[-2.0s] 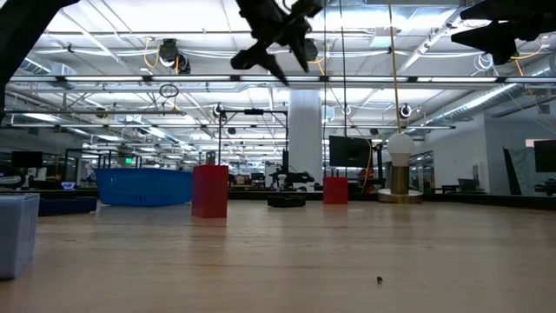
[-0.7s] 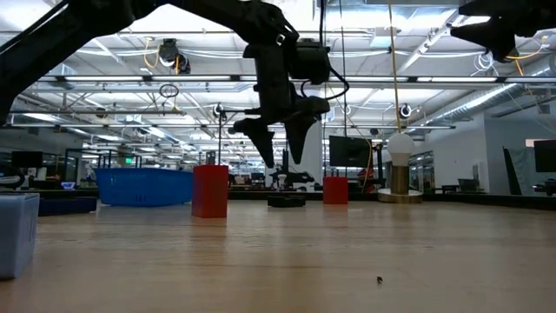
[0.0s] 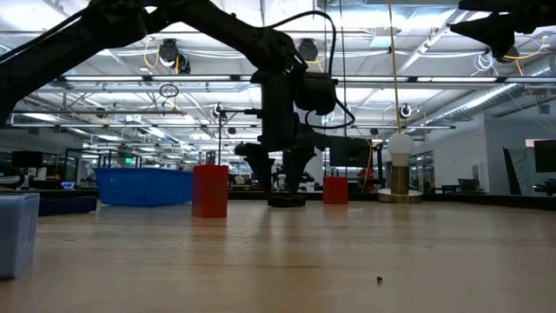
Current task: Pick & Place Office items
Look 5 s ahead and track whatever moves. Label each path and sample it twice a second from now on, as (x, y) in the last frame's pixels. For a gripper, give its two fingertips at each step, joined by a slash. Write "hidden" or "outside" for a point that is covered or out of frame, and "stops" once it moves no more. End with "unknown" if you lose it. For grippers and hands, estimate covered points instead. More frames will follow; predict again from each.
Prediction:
small black stapler: (287, 202) (287, 202) (287, 202) (287, 202) (281, 186) (268, 146) (255, 105) (244, 98) (220, 111) (176, 143) (159, 163)
robot's left gripper: (261, 193)/(285, 193) (264, 200)/(288, 201) (268, 208)/(292, 211) (276, 211)/(288, 212) (276, 199)/(288, 200) (279, 134)/(291, 132) (242, 106)/(254, 104) (230, 101)/(241, 100) (203, 119)/(216, 117) (158, 151)/(172, 150) (142, 174)/(156, 174)
robot's right gripper: (456, 4)/(449, 25) (456, 1)/(449, 23) outside/(449, 18) outside/(449, 12) outside/(449, 12) outside/(449, 13) outside/(449, 13) outside/(449, 13) outside/(449, 13) outside/(449, 11) outside/(450, 7)

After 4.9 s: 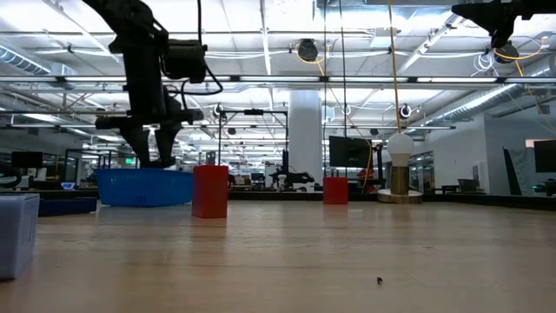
robot's left gripper: (147, 170)/(162, 170) (141, 177)/(158, 177) (136, 179)/(165, 177) (180, 147)/(198, 141) (226, 84)/(239, 74) (254, 52)/(265, 38) (286, 52)/(295, 40) (305, 103)/(313, 93) (297, 133)/(306, 124) (290, 155)/(302, 149) (295, 157)/(306, 153)

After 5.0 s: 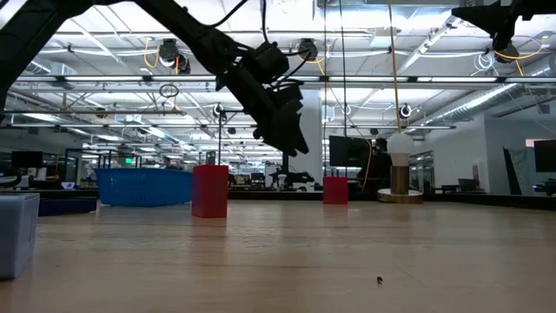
robot's left gripper: (295, 157)/(306, 153) (299, 156)/(309, 152) (309, 155)/(320, 153) (315, 142)/(327, 138) (333, 148)/(345, 146) (337, 150)/(350, 146) (334, 153)/(347, 149) (326, 165)/(340, 162) (330, 169)/(344, 165) stops

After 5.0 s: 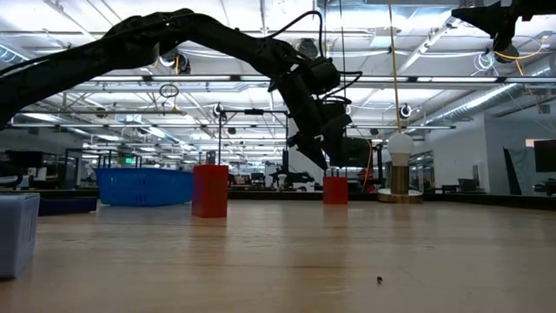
red rectangular box: (335, 190) (335, 190) (335, 190) (335, 190) (336, 190) (335, 190) (346, 151) (356, 113) (379, 64) (420, 2) hidden
robot's left gripper: (326, 169)/(340, 167) (326, 170)/(340, 170) (334, 180)/(346, 182) (332, 179)/(344, 183) (337, 183)/(341, 185) (337, 181)/(341, 183) (342, 160)/(348, 161) (344, 113)/(351, 111) (371, 59)/(377, 52) outside outside

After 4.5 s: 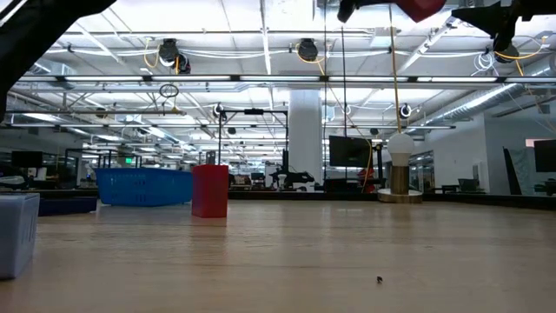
robot's right gripper: outside/(449, 11) outside/(443, 12) outside outside outside outside outside outside outside outside outside

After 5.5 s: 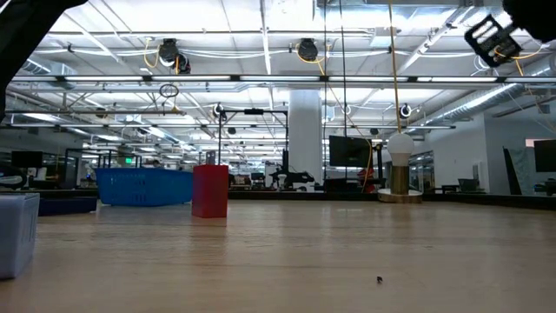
robot's right gripper: outside outside outside outside outside outside outside outside/(410, 10) (418, 18)/(414, 34) (415, 53)/(412, 66) (416, 77)/(413, 87)

